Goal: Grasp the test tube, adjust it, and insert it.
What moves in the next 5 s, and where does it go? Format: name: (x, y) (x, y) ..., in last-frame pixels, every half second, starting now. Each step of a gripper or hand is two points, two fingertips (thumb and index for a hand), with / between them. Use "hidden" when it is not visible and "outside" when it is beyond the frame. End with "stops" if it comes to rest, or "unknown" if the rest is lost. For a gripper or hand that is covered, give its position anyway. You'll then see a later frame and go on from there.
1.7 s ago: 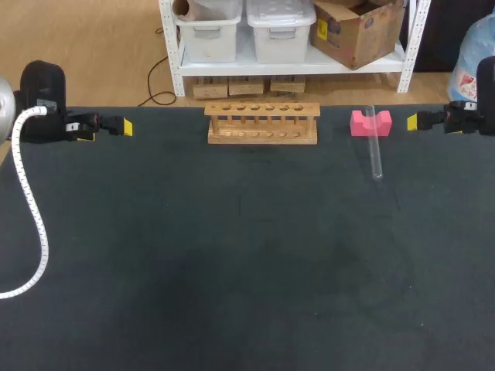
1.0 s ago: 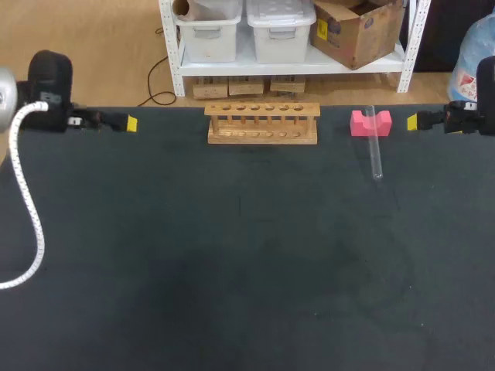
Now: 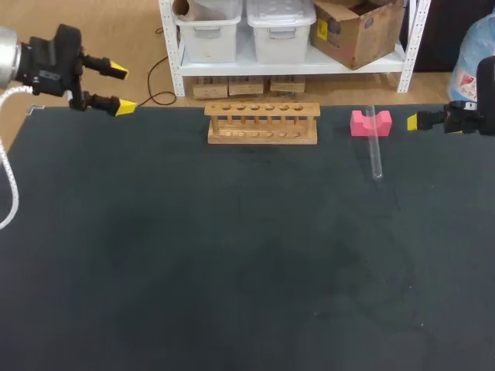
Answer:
robot's left gripper: (127, 75)/(133, 105) (158, 76)/(159, 102) (171, 78)/(166, 102) stops
robot's right gripper: (411, 126)/(446, 128) (411, 126)/(446, 128) (411, 126)/(446, 128) (409, 117)/(445, 119) (386, 116)/(425, 112) (367, 124)/(409, 121) (355, 135)/(398, 130) (356, 135)/(398, 133) (355, 137)/(397, 136) (357, 138)/(399, 137) (364, 142)/(389, 141)

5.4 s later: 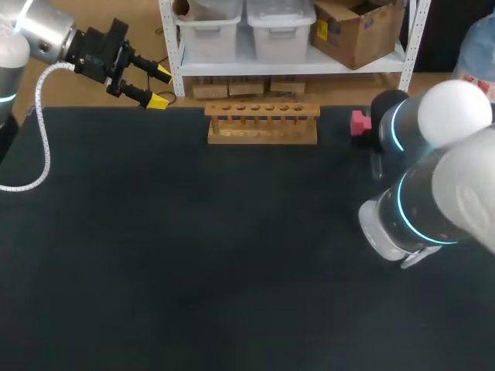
clear glass test tube: (374, 143) (374, 143) (377, 141) (380, 132) (373, 121) (340, 114) (304, 117) (289, 116) (283, 118) (284, 126) (283, 129)
robot's right gripper: (365, 143)/(382, 142) (368, 143)/(378, 142) (371, 144)/(380, 143) (376, 133)/(386, 133) (371, 120)/(381, 121) (333, 114)/(344, 114) (298, 119)/(308, 119) (285, 119)/(294, 119) (279, 123)/(289, 123) (279, 128)/(288, 128) (279, 128)/(288, 128)

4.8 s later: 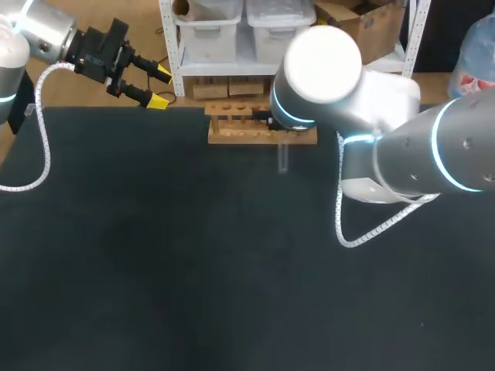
clear glass test tube: (284, 128) (282, 131) (284, 129) (291, 114) (318, 101) (322, 103) (324, 105) stops
human hand: outside outside outside outside outside outside outside (302, 51)/(321, 69) (307, 52)/(324, 67) (258, 8)/(272, 23) outside
robot's right gripper: (279, 128)/(288, 128) (278, 129)/(287, 130) (279, 129)/(288, 130) (285, 115)/(294, 116) (311, 104)/(321, 105) (319, 106)/(330, 106) stops

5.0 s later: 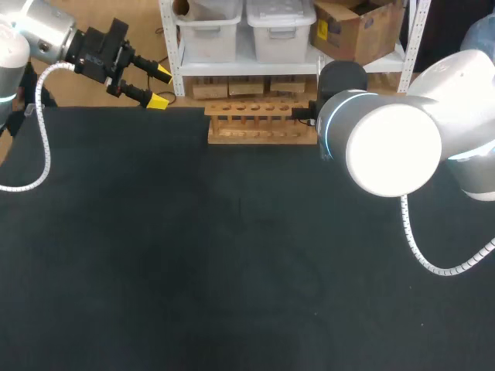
clear glass test tube: (323, 108) (323, 107) (308, 108) (293, 109) (278, 110) (279, 115) (280, 123) (281, 129) (280, 128) (282, 100) (284, 72)
robot's right gripper: (319, 107)/(330, 107) (320, 105)/(331, 106) (298, 98)/(308, 98) (286, 98)/(296, 99) (282, 112)/(292, 113) (280, 120)/(289, 120) (279, 125)/(288, 125) (279, 129)/(288, 129) (278, 127)/(288, 127) (276, 94)/(286, 95) (278, 66)/(288, 67)

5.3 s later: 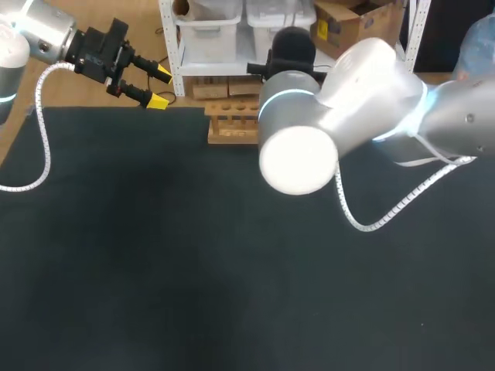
clear glass test tube: (285, 56) (287, 48) (294, 49) (292, 54) (290, 57) (289, 62) (288, 71) (286, 79) (285, 85) stops
robot's right gripper: (281, 51)/(291, 52) (284, 46)/(294, 48) (290, 51)/(300, 51) (288, 55)/(298, 55) (285, 59)/(295, 60) (286, 63)/(295, 63) (283, 74)/(292, 74) (282, 82)/(292, 83) (280, 89)/(290, 90) (281, 91)/(291, 91) (276, 90)/(299, 91)

